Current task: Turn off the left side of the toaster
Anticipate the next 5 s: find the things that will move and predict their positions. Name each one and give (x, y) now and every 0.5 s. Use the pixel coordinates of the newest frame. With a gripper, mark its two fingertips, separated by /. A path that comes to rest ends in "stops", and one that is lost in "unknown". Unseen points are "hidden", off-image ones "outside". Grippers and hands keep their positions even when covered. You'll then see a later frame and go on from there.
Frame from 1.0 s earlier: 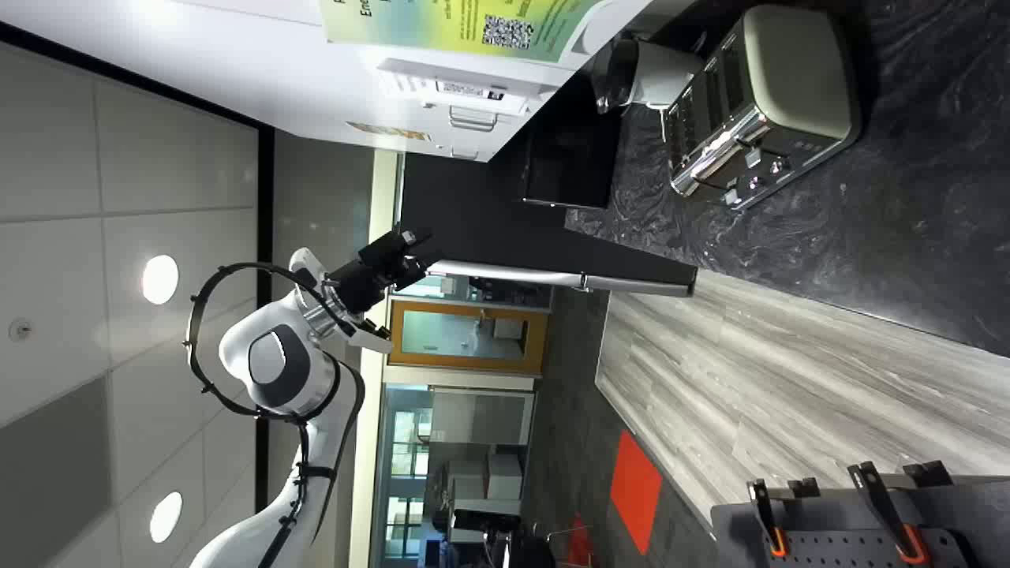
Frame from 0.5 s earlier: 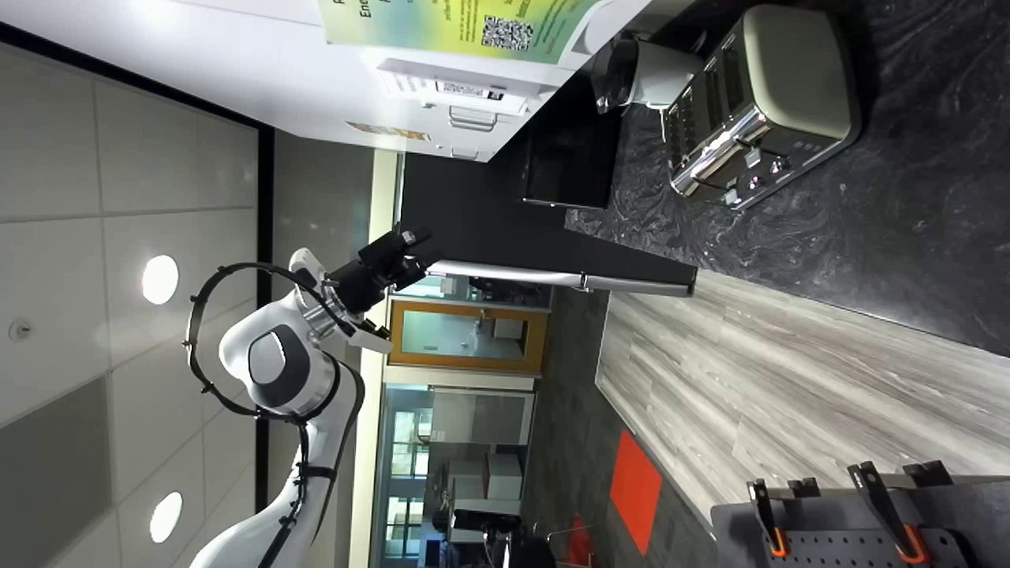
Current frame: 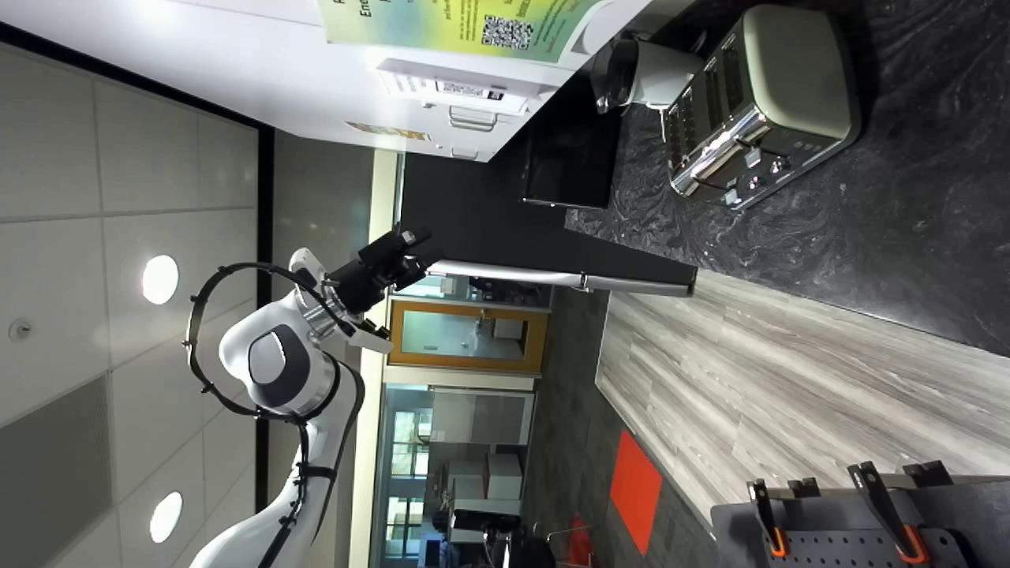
gripper: (428, 228)/(441, 249) (428, 228)/(441, 249) (465, 227)/(472, 249) (531, 250)/(528, 271) (538, 256)/(535, 277) (562, 251)/(555, 270) (628, 233)/(613, 253) (673, 249)/(652, 265) (682, 254)/(659, 269) (701, 247)/(676, 261) (726, 246)/(697, 261)

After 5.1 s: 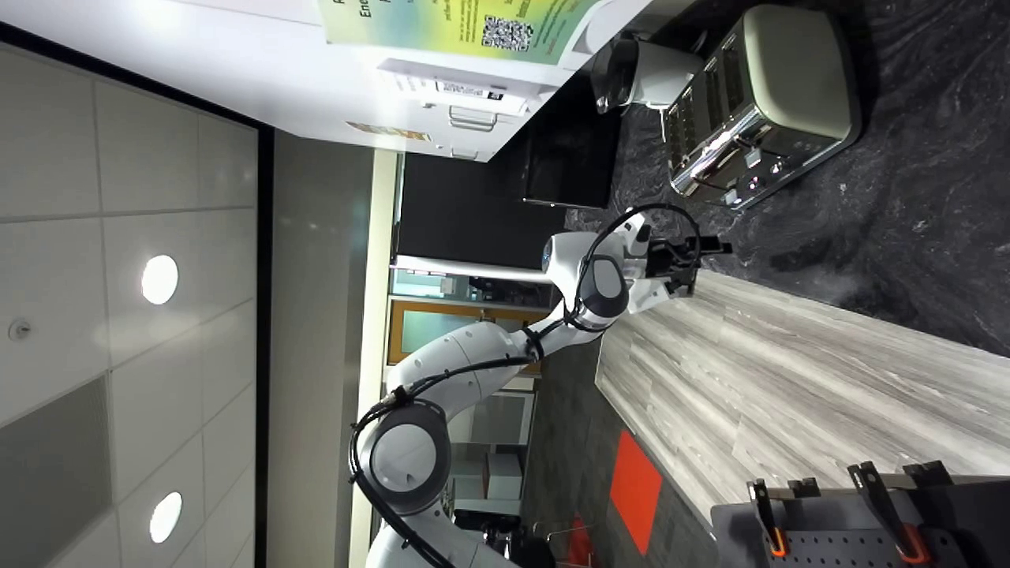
silver toaster lever: (731, 197) (731, 197) (731, 197) (731, 197) (731, 197) (731, 197) (731, 197) (721, 195) (712, 192) stops
gripper: (727, 248)/(698, 263) (726, 247)/(699, 261) (723, 247)/(711, 253) (726, 238)/(726, 238) (734, 224)/(734, 224) (732, 211)/(731, 211) (733, 208)/(733, 208) (738, 211)/(738, 211) (737, 206)/(737, 206) (737, 205)/(737, 206) (732, 221)/(732, 221)

